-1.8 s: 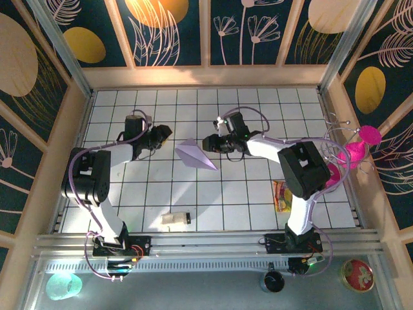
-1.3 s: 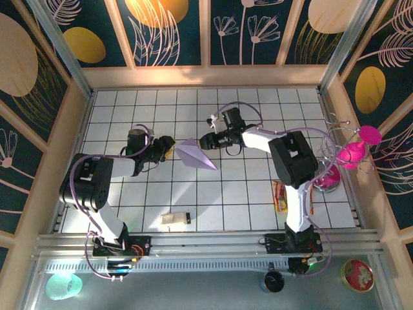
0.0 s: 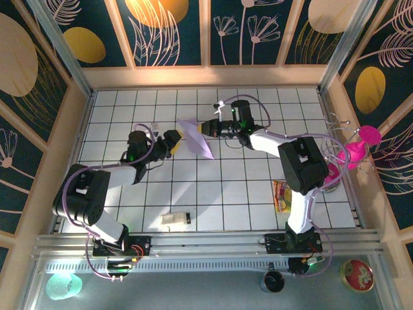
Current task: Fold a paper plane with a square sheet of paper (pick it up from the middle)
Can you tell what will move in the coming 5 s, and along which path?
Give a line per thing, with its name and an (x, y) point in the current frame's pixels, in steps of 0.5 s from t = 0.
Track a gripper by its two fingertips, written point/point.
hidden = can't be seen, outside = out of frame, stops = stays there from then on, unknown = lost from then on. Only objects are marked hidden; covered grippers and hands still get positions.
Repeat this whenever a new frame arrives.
purple folded paper plane: (195, 138) (194, 136) (196, 132) (196, 132) (196, 131) (192, 127) (187, 122) (173, 127) (184, 139) (192, 143) (198, 144)
robot's left gripper: (179, 143)/(182, 135) (191, 139)/(193, 133) (197, 135)/(199, 132) (198, 134)/(198, 132) (198, 133)/(198, 132) (197, 135)/(198, 135) (189, 123)/(190, 123) (174, 136)/(176, 137) (180, 148)/(181, 149) (183, 147)/(188, 150) (204, 153)/(212, 153)
robot's right gripper: (198, 129)/(198, 129) (197, 124)/(197, 124) (198, 123)/(198, 123) (201, 124)/(201, 124) (202, 123)/(202, 123) (214, 116)/(218, 119) (231, 120)/(236, 123) (244, 125)/(249, 129) (246, 128)/(251, 132) stops

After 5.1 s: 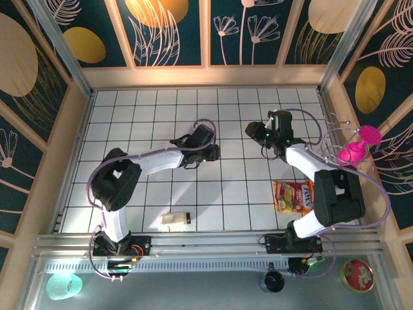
purple folded paper plane: (199, 144) (192, 144) (190, 144) (190, 144) (201, 147) (206, 150) (206, 150) (206, 150) (206, 150) (208, 149) (211, 145)
robot's left gripper: (206, 152)/(215, 152) (186, 150)/(195, 147) (182, 146)/(191, 142) (179, 147)/(189, 143) (192, 151)/(198, 148) (197, 154)/(202, 151) (197, 154)/(202, 151) (197, 154)/(202, 151) (197, 154)/(202, 151) (194, 152)/(201, 149) (195, 151)/(206, 154)
robot's right gripper: (247, 129)/(252, 133) (246, 130)/(251, 134) (245, 131)/(250, 135) (242, 134)/(247, 138) (223, 145)/(228, 149) (213, 155)/(218, 161) (210, 157)/(215, 162) (207, 153)/(210, 157) (207, 155)/(209, 158) (209, 156)/(209, 156) (213, 150)/(213, 150)

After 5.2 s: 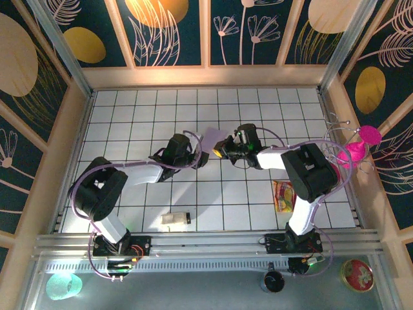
purple folded paper plane: (212, 144) (214, 144) (214, 143) (215, 144) (216, 145) (216, 147) (218, 149) (219, 152) stops
robot's left gripper: (195, 149)/(206, 154) (202, 150)/(210, 157) (205, 156)/(211, 161) (207, 156)/(210, 158) (209, 157)/(209, 157) (212, 157)/(212, 157) (214, 155)/(214, 155) (214, 160)/(214, 160) (215, 161)/(215, 161) stops
robot's right gripper: (213, 149)/(213, 149) (214, 149)/(214, 149) (215, 149)/(215, 149) (216, 150)/(216, 150) (225, 137)/(231, 146) (231, 137)/(239, 144) (225, 144)/(234, 148) (222, 146)/(232, 150) (222, 149)/(232, 153) stops

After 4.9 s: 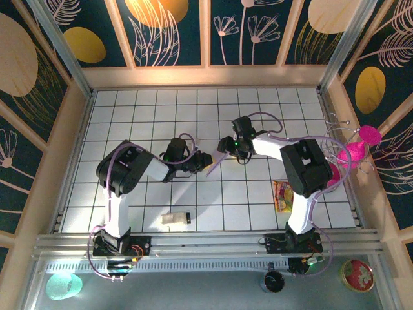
robot's right gripper: (221, 149)/(232, 153) (221, 149)/(232, 153) (221, 149)/(232, 153) (222, 150)/(232, 153) (223, 150)/(232, 153) (222, 149)/(231, 153) (221, 151)/(231, 153) (224, 153)/(231, 154) (225, 153)/(231, 154) (228, 149)/(236, 152) (218, 154)/(222, 156)

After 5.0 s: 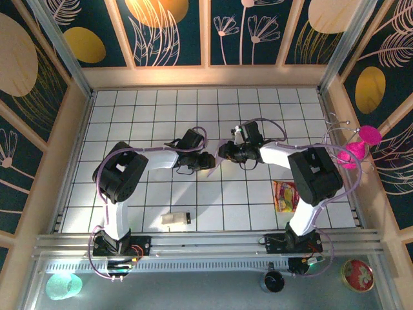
robot's left gripper: (208, 167)/(213, 166) (208, 167)/(213, 166) (208, 167)/(213, 166) (208, 167)/(212, 166) (208, 167)/(212, 167) (208, 167)/(211, 167) (208, 166)/(211, 165) (210, 158)/(211, 157) (215, 164)/(215, 164) stops

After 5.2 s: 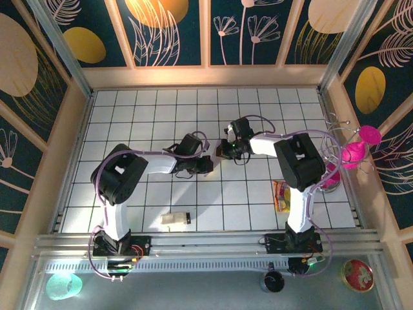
robot's left gripper: (212, 169)/(212, 169) (207, 175)/(207, 175) (202, 180)/(202, 180) (201, 168)/(201, 168) (209, 165)/(209, 165) stops
robot's right gripper: (217, 155)/(217, 155) (216, 156)/(216, 156) (216, 156)/(216, 156) (216, 156)/(216, 156) (215, 155)/(215, 155) (216, 154)/(216, 154) (223, 146)/(223, 146) (226, 144)/(226, 144) (219, 140)/(219, 140) (214, 155)/(214, 155) (232, 146)/(232, 146)

